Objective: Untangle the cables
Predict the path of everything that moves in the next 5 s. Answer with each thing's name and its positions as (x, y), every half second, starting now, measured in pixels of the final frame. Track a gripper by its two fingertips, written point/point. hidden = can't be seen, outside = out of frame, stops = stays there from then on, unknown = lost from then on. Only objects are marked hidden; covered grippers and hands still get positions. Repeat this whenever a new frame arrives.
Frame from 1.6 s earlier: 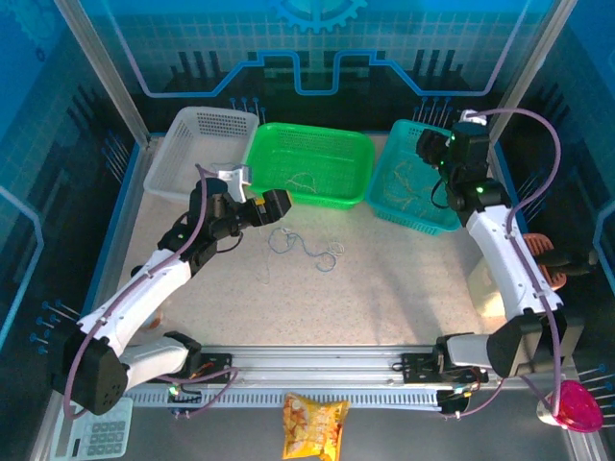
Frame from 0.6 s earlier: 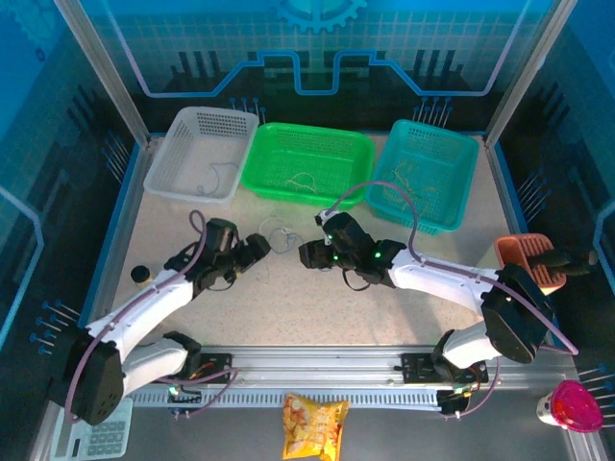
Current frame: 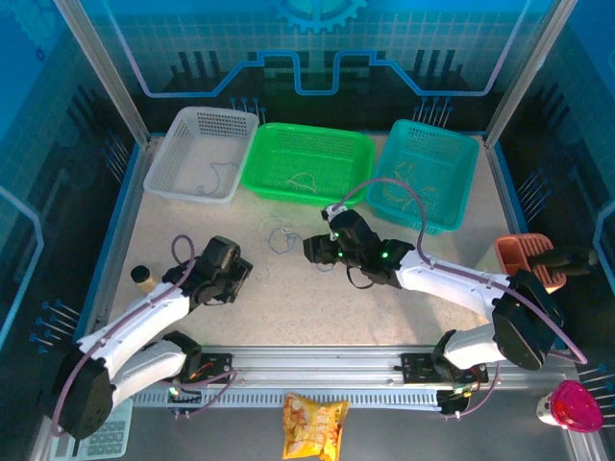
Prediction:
thin white cable: (271, 241) (271, 241) (271, 241) (271, 241) (276, 229) (290, 219) (304, 209) (314, 198) (317, 181) (312, 171) (313, 163)
thin blue cable: (302, 250) (302, 250) (302, 250) (302, 250) (303, 250) (306, 253) (310, 254) (317, 250) (324, 251) (326, 253) (328, 253)
robot's left gripper: (238, 286)/(247, 270) (251, 285)/(261, 271) (257, 285)/(265, 275) (262, 281)/(262, 281) (274, 230)/(274, 230) (296, 186)/(296, 186) (303, 166)/(303, 166) (309, 153)/(309, 153) (304, 122)/(304, 122) (297, 104)/(297, 104) (292, 100)/(292, 100)
robot's right gripper: (309, 243)/(328, 238) (316, 243)/(336, 239) (320, 243)/(340, 239) (326, 240)/(346, 236) (332, 235)/(352, 231) (332, 215)/(353, 211) (319, 201)/(340, 190) (300, 194)/(317, 185) (303, 216)/(311, 213) (307, 232)/(322, 228) (314, 233)/(315, 233)

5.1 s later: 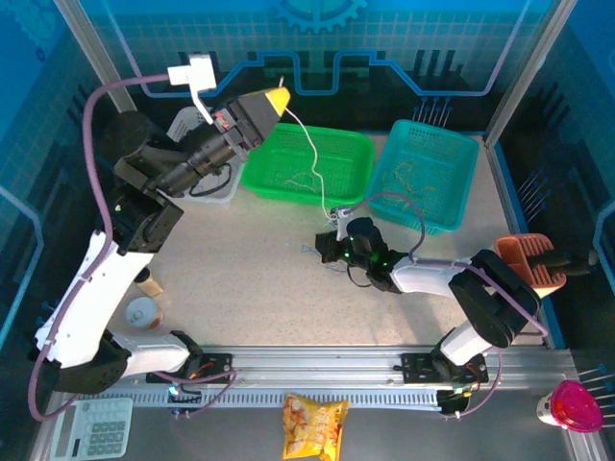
thin white cable: (313, 161) (307, 141) (304, 137) (303, 136) (303, 145) (307, 170) (311, 173) stops
thin blue cable: (329, 254) (329, 259) (329, 260) (325, 267) (322, 272) stops
robot's left gripper: (285, 91)/(286, 91) (254, 49)/(254, 49) (258, 52)/(258, 52) (265, 65)/(265, 65) (294, 87)/(294, 87) (300, 113)/(308, 111) (278, 120)/(306, 112) (259, 172)/(286, 161) (225, 204)/(247, 184) (219, 206)/(239, 183) (223, 204)/(241, 182)
robot's right gripper: (316, 237)/(316, 237) (321, 251)/(322, 251) (320, 250)/(320, 250) (320, 248)/(326, 246) (329, 245)/(344, 241) (342, 247)/(359, 243) (343, 250)/(359, 246) (334, 257)/(350, 253) (294, 264)/(308, 257) (289, 269)/(301, 263) (297, 267)/(297, 267)

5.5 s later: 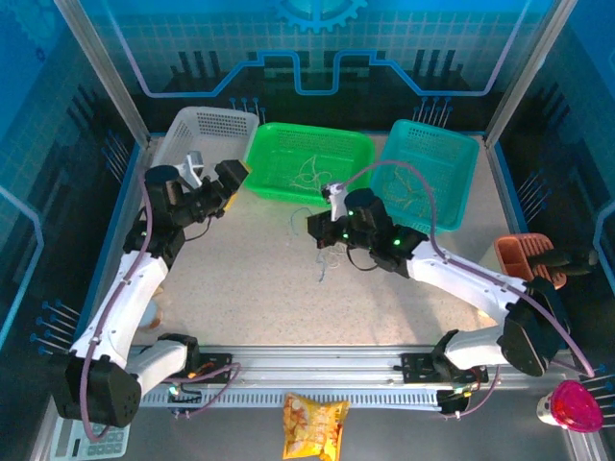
thin blue cable: (312, 237) (318, 226) (318, 218) (318, 209) (318, 199) (318, 188) (315, 179) (316, 181) (315, 173) (313, 165) (306, 156)
robot's left gripper: (237, 190)/(249, 169) (280, 193)/(289, 183) (297, 198)/(304, 192) (305, 199)/(307, 198) (308, 184)/(308, 184) (305, 153)/(305, 153) (304, 143)/(304, 143) (304, 137)/(304, 137) (303, 135)/(303, 135) (305, 134)/(305, 134) (290, 89)/(290, 89)
robot's right gripper: (307, 221)/(307, 221) (315, 206)/(315, 206) (315, 202)/(315, 202) (314, 204)/(314, 204) (314, 208)/(324, 206) (327, 217)/(342, 215) (322, 217)/(335, 212) (315, 214)/(329, 208) (303, 214)/(313, 210) (309, 209)/(314, 206) (323, 225)/(323, 225)

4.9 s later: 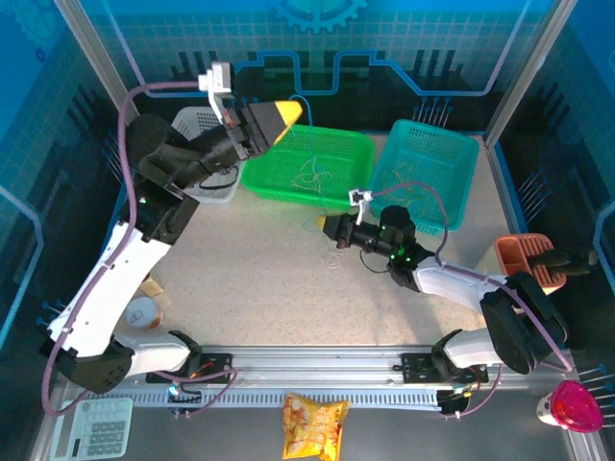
thin blue cable: (312, 158) (279, 144) (246, 129) (218, 119) (206, 126) (208, 147) (206, 167) (204, 179) stops
robot's left gripper: (298, 106)/(298, 106) (283, 66)/(283, 66) (241, 53)/(241, 53) (206, 41)/(207, 41) (185, 50)/(186, 50) (186, 75)/(186, 75) (194, 130)/(212, 111) (192, 118)/(211, 97) (237, 178)/(255, 159) (240, 185)/(255, 167) (243, 186)/(259, 168)
robot's right gripper: (319, 219)/(319, 219) (325, 227)/(325, 227) (322, 229)/(335, 225) (334, 233)/(351, 227) (348, 242)/(367, 236) (350, 245)/(369, 239) (353, 248)/(373, 243) (351, 251)/(373, 248) (344, 251)/(364, 249) (339, 250)/(353, 248) (342, 247)/(342, 247)

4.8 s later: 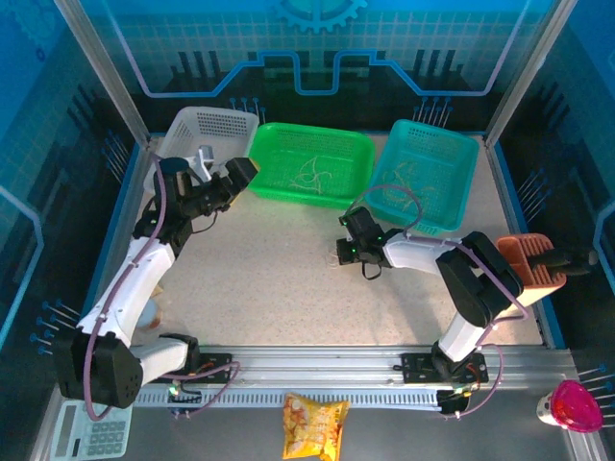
thin white cable: (338, 255) (332, 228) (333, 215) (332, 215) (333, 215) (332, 212) (329, 205) (326, 199) (326, 193) stops
robot's left gripper: (243, 186)/(258, 167) (250, 187)/(265, 169) (283, 194)/(295, 182) (310, 209)/(320, 201) (320, 210)/(323, 209) (317, 193)/(317, 193) (305, 175)/(305, 175) (302, 163)/(302, 163) stops
robot's right gripper: (343, 251)/(344, 250) (342, 223)/(342, 223) (343, 216)/(343, 216) (341, 215)/(341, 215) (341, 214)/(341, 214) (352, 225)/(352, 225) (356, 235)/(356, 235) (359, 240)/(359, 240) (348, 243)/(358, 244) (346, 233)/(365, 233) (352, 229)/(368, 228)

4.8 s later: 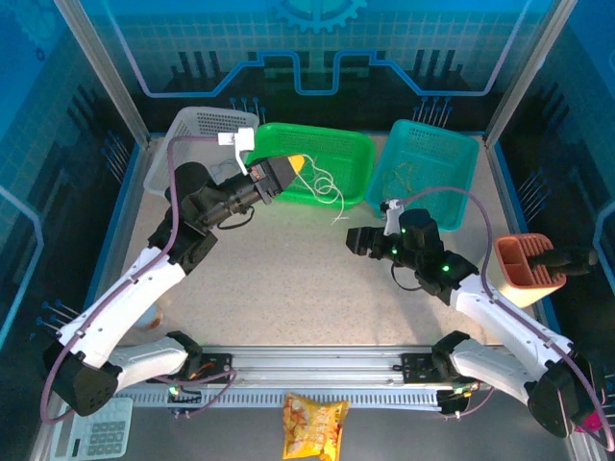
thin white cable: (325, 188) (323, 193) (323, 196) (324, 197) (327, 197) (337, 191) (344, 195) (367, 178) (343, 144) (316, 124) (307, 120)
robot's left gripper: (302, 158)/(302, 158) (304, 164)/(304, 164) (304, 169)/(304, 169) (304, 169)/(304, 169) (302, 170)/(302, 170) (293, 177)/(293, 177) (287, 195)/(288, 195) (283, 198)/(291, 198) (271, 196)/(290, 195) (248, 183)/(270, 181) (243, 183)/(265, 180)
robot's right gripper: (348, 232)/(367, 232) (363, 211)/(378, 210) (340, 212)/(355, 209) (329, 206)/(341, 203) (344, 203)/(344, 203) (395, 193)/(395, 193) (405, 179)/(405, 179) (388, 150)/(388, 150) (365, 96)/(365, 96) (335, 67)/(335, 67) (325, 70)/(325, 70)

